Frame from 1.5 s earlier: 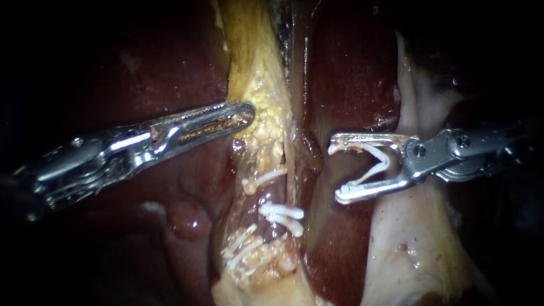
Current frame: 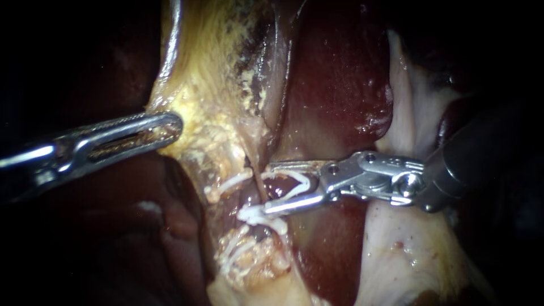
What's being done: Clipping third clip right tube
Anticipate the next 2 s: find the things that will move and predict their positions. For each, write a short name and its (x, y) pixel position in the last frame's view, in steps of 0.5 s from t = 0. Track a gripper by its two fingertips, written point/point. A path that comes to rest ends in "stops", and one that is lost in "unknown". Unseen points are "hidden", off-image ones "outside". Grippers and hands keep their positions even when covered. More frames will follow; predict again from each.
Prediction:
white surgical clip: (287, 185) (273, 190) (265, 191) (258, 192) (253, 192)
left gripper: (181, 123)/(179, 132) (170, 112)/(168, 120) (167, 108)/(165, 116) stops
right gripper: (262, 167)/(264, 208) (245, 177)/(252, 211) (237, 183)/(243, 207) (232, 189)/(235, 202) (230, 192)/(230, 199)

